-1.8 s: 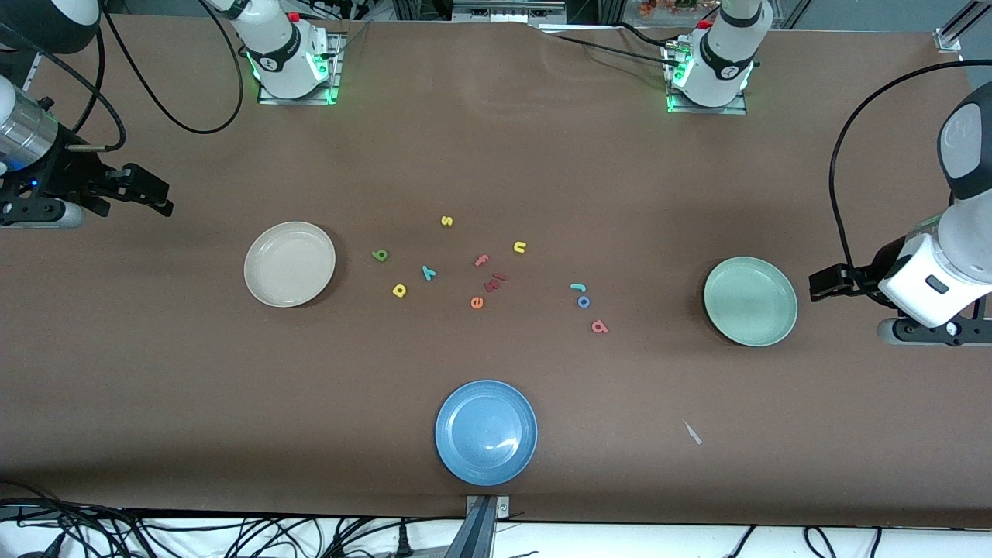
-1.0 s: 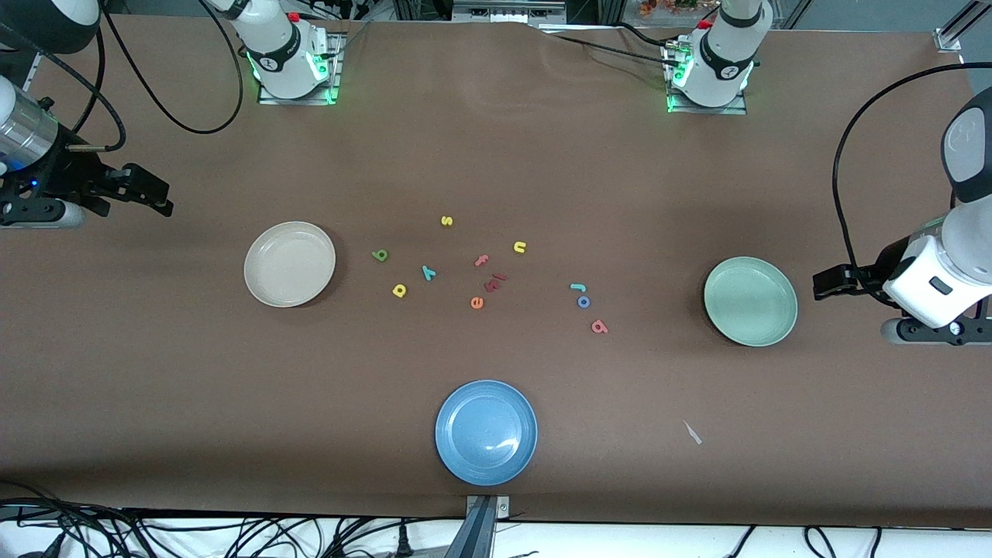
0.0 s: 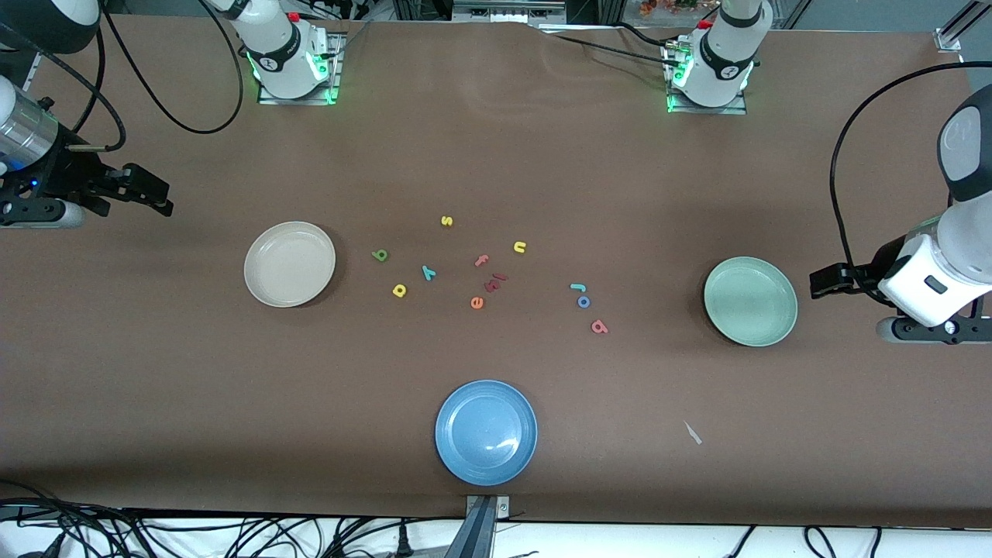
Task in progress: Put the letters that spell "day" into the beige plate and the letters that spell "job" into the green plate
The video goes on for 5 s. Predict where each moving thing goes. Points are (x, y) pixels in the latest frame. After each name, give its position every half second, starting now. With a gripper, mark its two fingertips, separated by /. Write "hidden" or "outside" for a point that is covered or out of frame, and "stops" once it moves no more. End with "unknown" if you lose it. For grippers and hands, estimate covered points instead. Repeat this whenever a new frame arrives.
robot's left gripper: (814, 292)/(875, 293) (814, 292)/(875, 292) (817, 292)/(877, 292) (817, 292)/(877, 292) (816, 292)/(876, 292) (816, 292)/(876, 292) (815, 292)/(875, 292) (815, 291)/(875, 292) (814, 291)/(874, 291) (791, 292)/(848, 293) (694, 298)/(741, 295)
robot's right gripper: (111, 211)/(169, 211) (111, 211)/(169, 211) (111, 211)/(169, 211) (111, 211)/(169, 211) (114, 207)/(171, 207) (114, 206)/(171, 206) (114, 206)/(171, 206) (120, 208)/(177, 208) (139, 213)/(195, 211) (226, 251)/(276, 245) (325, 273)/(371, 264)

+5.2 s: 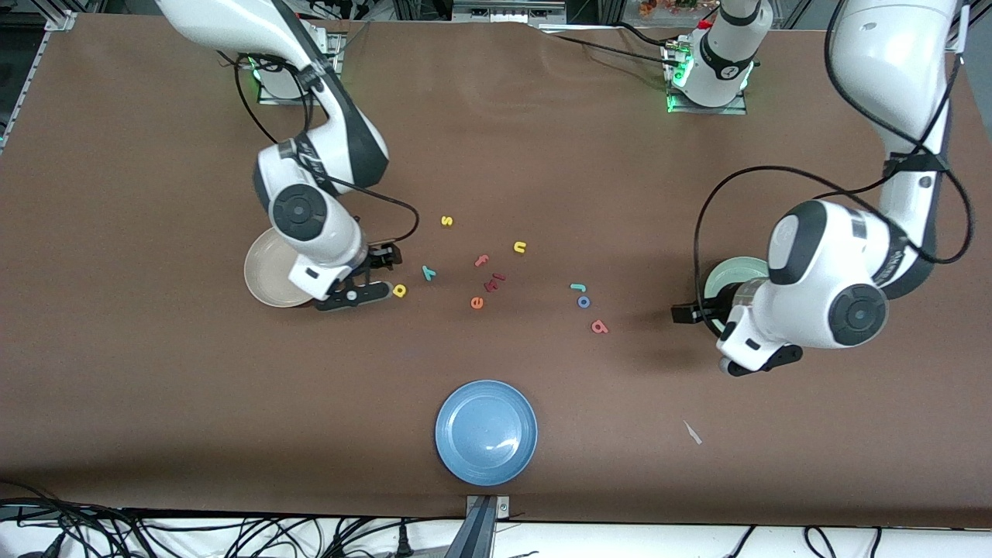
yellow letter a: (400, 290) hidden hidden hidden hidden hidden hidden hidden (293, 263) stops
coral red letter b: (598, 327) (598, 327) (598, 327) hidden hidden hidden hidden hidden (732, 295) hidden hidden
robot's left gripper: (677, 308)/(721, 299) (616, 326)/(647, 305) (595, 343)/(620, 318) (581, 337)/(606, 313) (588, 330)/(598, 321) (627, 324)/(636, 317) (722, 292)/(733, 287) (731, 295)/(742, 291) (709, 304)/(744, 290) (599, 306)/(633, 286) (578, 314)/(605, 298)
robot's right gripper: (344, 275)/(387, 266) (379, 291)/(404, 285) (387, 294)/(408, 289) (392, 293)/(405, 290) (364, 295)/(378, 292) (283, 277)/(297, 274) (278, 265)/(303, 261) (304, 254)/(343, 239) (349, 252)/(372, 239) (361, 257)/(379, 246) (366, 259)/(385, 248)

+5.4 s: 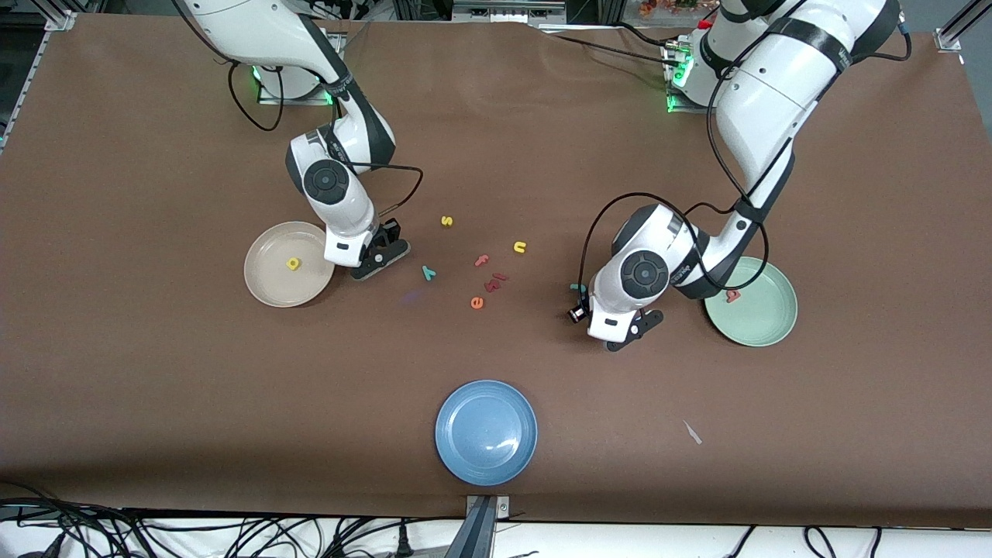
robot's left gripper: (577, 312)/(600, 298) (573, 307)/(591, 296) (580, 307)/(589, 301) (654, 307)/(664, 301) (768, 291)/(779, 287) (761, 291)/(780, 285) (718, 305)/(756, 283) (611, 314)/(634, 279) (574, 302)/(590, 270) (572, 296)/(583, 272) (580, 290)/(582, 285)
robot's right gripper: (370, 261)/(387, 250) (372, 261)/(381, 255) (305, 253)/(316, 248) (298, 246)/(311, 241) (309, 261)/(347, 244) (384, 266)/(408, 251) (404, 281)/(424, 270) (413, 280)/(433, 269) (417, 280)/(435, 269) (424, 279)/(432, 274) (366, 274)/(375, 271)

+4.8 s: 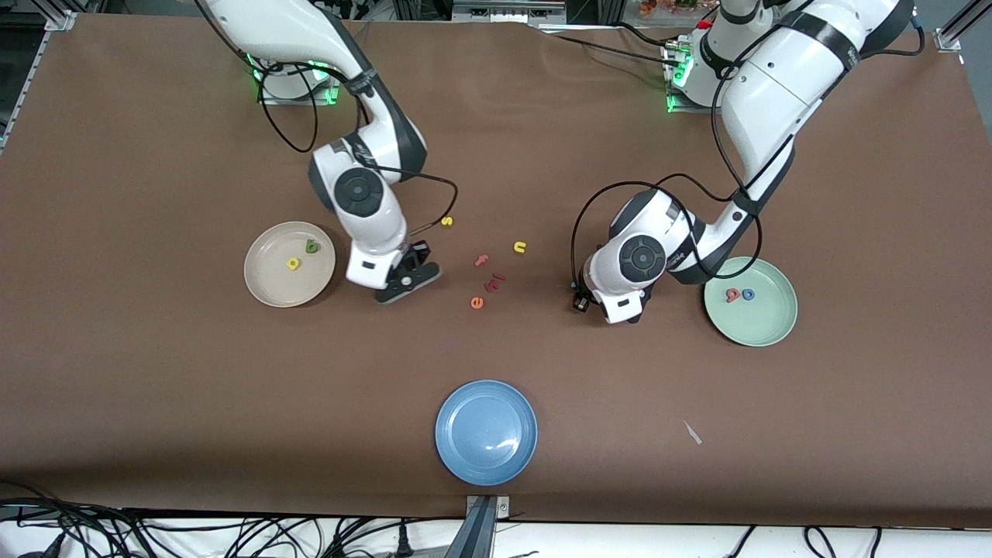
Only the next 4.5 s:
teal letter j: (578, 287) hidden (716, 294) (768, 293) stops
robot's left gripper: (577, 288)/(580, 282) (606, 305)/(609, 300) (719, 298)/(723, 295) (768, 288)/(773, 285) (768, 296)/(791, 286) (796, 324)/(838, 307) (822, 303)/(876, 294) (802, 298)/(859, 292) (809, 300)/(865, 294) (813, 308)/(871, 307)
robot's right gripper: (401, 280)/(409, 276) (311, 271)/(319, 269) (274, 260)/(280, 259) (251, 259)/(285, 253) (219, 234)/(270, 223) (185, 208)/(242, 198) (154, 205)/(211, 198) (79, 188)/(140, 187) (92, 185)/(152, 184) (94, 184)/(153, 182)

